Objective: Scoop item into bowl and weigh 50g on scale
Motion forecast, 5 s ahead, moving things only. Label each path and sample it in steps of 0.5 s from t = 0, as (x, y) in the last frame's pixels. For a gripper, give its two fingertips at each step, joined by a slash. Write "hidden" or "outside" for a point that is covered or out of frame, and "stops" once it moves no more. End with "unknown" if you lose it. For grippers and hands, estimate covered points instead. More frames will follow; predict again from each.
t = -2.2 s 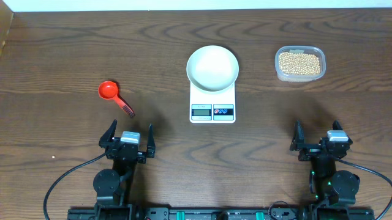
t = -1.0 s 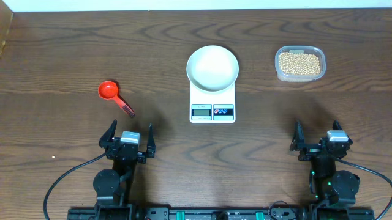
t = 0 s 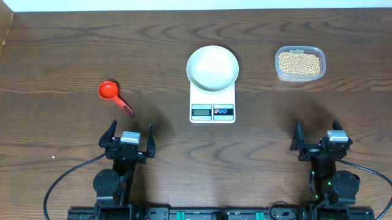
robot's left gripper: (118, 122)/(151, 129) (118, 122)/(151, 129) (118, 122)/(151, 129) (118, 122)/(150, 129) (118, 122)/(151, 129) (118, 122)/(150, 129) (118, 122)/(150, 129) (118, 122)/(150, 129) (116, 122)/(149, 128) (111, 103)/(145, 110) (104, 71)/(138, 76)

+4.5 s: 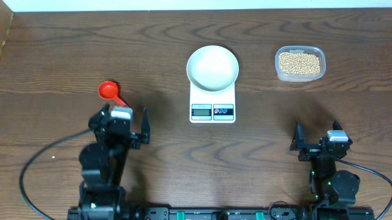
red measuring scoop: (115, 97) (115, 97) (115, 97) (115, 97) (115, 97) (115, 97) (116, 94) (118, 90) (135, 80) (151, 70) (168, 61)
robot's left gripper: (111, 103)/(145, 110) (104, 71)/(138, 76) (82, 68)/(110, 64) (82, 84)/(105, 78) (89, 92)/(107, 87) (96, 93)/(104, 91) (100, 92)/(101, 91) (101, 91)/(102, 90) (99, 67)/(100, 66) (137, 68)/(138, 67) (155, 70)/(156, 70)

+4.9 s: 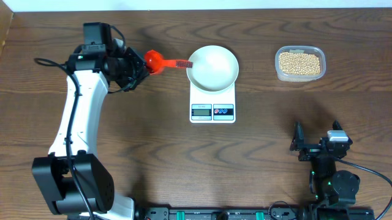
red measuring scoop: (164, 62) (185, 57) (206, 52) (222, 49) (225, 53) (224, 60) (223, 63) (223, 64) (224, 64) (231, 63) (255, 59)
robot's left gripper: (151, 70)/(152, 69) (167, 68)/(168, 68) (189, 59)/(189, 58) (210, 54)/(210, 53) (211, 59)/(211, 59) (209, 66)/(209, 65) (207, 68)/(207, 68) (206, 68)/(207, 68) (206, 69)/(208, 67) (195, 73)/(215, 61) (180, 67)/(202, 63)
robot's right gripper: (297, 122)/(332, 122) (292, 120)/(327, 113) (281, 98)/(312, 82) (267, 58)/(275, 38) (248, 57)/(251, 51) (233, 65)/(235, 63) (233, 69)/(234, 68) (233, 70)/(235, 70) (234, 69)/(234, 69) (239, 68)/(239, 68) (261, 66)/(261, 66)

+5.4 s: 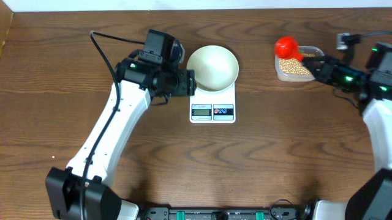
red measuring scoop: (294, 53) (314, 61) (317, 63) (317, 63) (317, 65) stops
robot's left gripper: (176, 85)/(197, 85) (205, 114)/(216, 116) (210, 110)/(212, 110) (212, 108)/(213, 109) (221, 110)/(222, 110) (221, 112)/(222, 112) (219, 109)/(220, 109) (218, 108)/(219, 109) (218, 106)/(218, 107) (216, 110)/(217, 110) (216, 109)/(217, 110)
robot's right gripper: (302, 60)/(302, 60) (320, 67)/(320, 67) (323, 69)/(323, 69) (323, 70)/(323, 70) stops

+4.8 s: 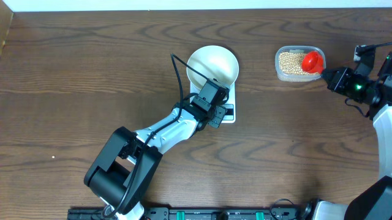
red measuring scoop: (318, 67) (318, 67) (318, 67) (318, 67) (318, 67) (318, 67) (323, 62) (331, 56) (330, 62) (329, 67) (328, 68)
robot's left gripper: (216, 110)/(217, 110) (217, 107)/(218, 107) (217, 108)/(218, 108) (219, 108)/(220, 109) (219, 111)/(220, 112) (219, 101)/(220, 102) (203, 88)/(204, 89) (189, 83)/(190, 84) (209, 105)/(210, 105) (220, 115)/(220, 116) (222, 110)/(222, 110)
robot's right gripper: (323, 72)/(323, 72) (323, 72)/(323, 72) (323, 73)/(323, 73) (324, 73)/(324, 73) (324, 73)/(324, 73) (324, 73)/(324, 73) (326, 68)/(326, 68) (336, 60)/(336, 60) (335, 66)/(335, 66) (332, 72)/(332, 72) (331, 73)/(331, 73)

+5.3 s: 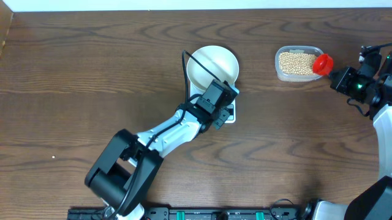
robot's left gripper: (220, 108)/(221, 109) (219, 108)/(219, 108) (221, 98)/(221, 99) (208, 105)/(209, 105) (198, 109)/(199, 109) (198, 109)/(199, 110) (194, 110)/(195, 110) (194, 115)/(195, 115) (193, 114)/(197, 116) (188, 111)/(202, 119) (185, 109)/(205, 121)

